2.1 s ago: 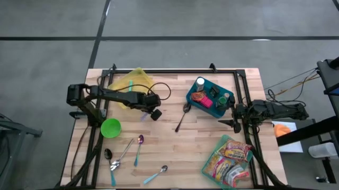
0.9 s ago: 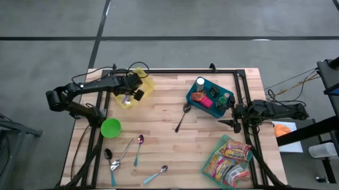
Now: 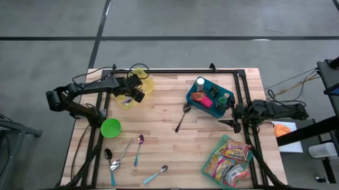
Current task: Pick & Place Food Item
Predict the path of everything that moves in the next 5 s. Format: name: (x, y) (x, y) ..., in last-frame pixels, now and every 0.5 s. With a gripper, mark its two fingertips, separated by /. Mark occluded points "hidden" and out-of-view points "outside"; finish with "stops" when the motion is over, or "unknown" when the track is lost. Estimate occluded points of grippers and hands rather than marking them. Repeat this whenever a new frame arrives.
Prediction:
green bowl: (111, 128) (111, 128) (111, 128) (111, 128) (111, 128) (111, 128) (110, 129) (109, 130) (112, 136) stops
robot's left gripper: (132, 90)/(135, 92) (135, 90)/(139, 93) (138, 97)/(142, 100) (138, 116)/(143, 118) (139, 133)/(143, 136) (138, 133)/(141, 136) (139, 132)/(142, 136) (139, 132)/(140, 135) (140, 131)/(142, 135) stops

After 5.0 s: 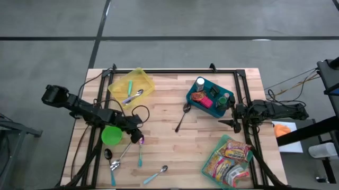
iridescent spoon with teal handle: (141, 151) (141, 151) (141, 151) (141, 149) (143, 146) (145, 140) (146, 130) (144, 114) (138, 91) (130, 87) (131, 91)
robot's left gripper: (141, 133)/(143, 137) (141, 136)/(142, 139) (141, 135)/(142, 137) (141, 135)/(141, 135) (142, 132)/(142, 132) (144, 127)/(144, 127) (145, 118)/(145, 118) (138, 103)/(138, 103) (131, 84)/(131, 84) (124, 79)/(124, 79) (123, 84)/(123, 84)

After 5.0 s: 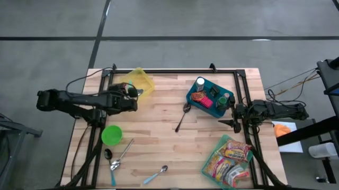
robot's left gripper: (123, 84)/(123, 84) (122, 88)/(125, 88) (121, 88)/(128, 88) (125, 89)/(133, 90) (139, 97)/(146, 101) (137, 124)/(143, 128) (126, 143)/(134, 147) (120, 152)/(128, 157) (119, 156)/(126, 162) (119, 155)/(126, 160) (120, 155)/(125, 158)

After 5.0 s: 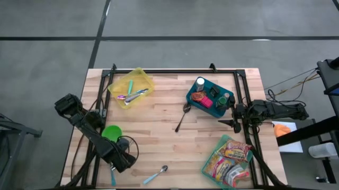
silver spoon: (121, 156) (122, 156) (125, 155) (130, 151) (135, 137) (133, 112) (127, 91) (129, 91) (131, 91) stops
robot's left gripper: (120, 155)/(125, 158) (123, 156)/(124, 157) (124, 156)/(124, 156) (128, 154)/(129, 154) (137, 138)/(137, 138) (134, 112)/(135, 112) (127, 88)/(127, 88) (126, 88)/(127, 88) (129, 90)/(129, 90) (129, 90)/(131, 91) (128, 89)/(133, 91)

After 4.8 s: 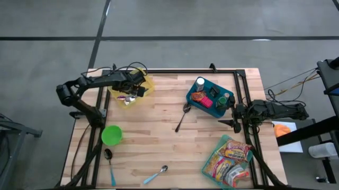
robot's left gripper: (128, 90)/(133, 91) (129, 88)/(134, 90) (138, 89)/(143, 91) (155, 98)/(160, 100) (170, 106)/(175, 109) (179, 110)/(183, 113) (181, 113)/(184, 117) (181, 114)/(184, 118) (182, 115)/(183, 116) stops

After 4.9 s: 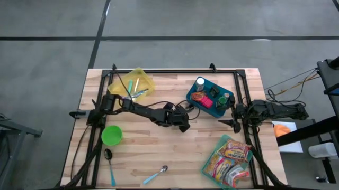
dark metal spoon: (182, 115) (181, 112) (174, 105) (162, 99) (150, 94) (135, 91) (130, 88) (129, 90) stops
robot's left gripper: (182, 114)/(182, 114) (181, 112)/(181, 112) (174, 105)/(174, 105) (161, 99)/(161, 99) (150, 95)/(150, 95) (132, 92)/(133, 92) (129, 88)/(129, 88) (129, 90)/(129, 90) (129, 91)/(129, 91) (128, 91)/(131, 92) (129, 89)/(132, 90)

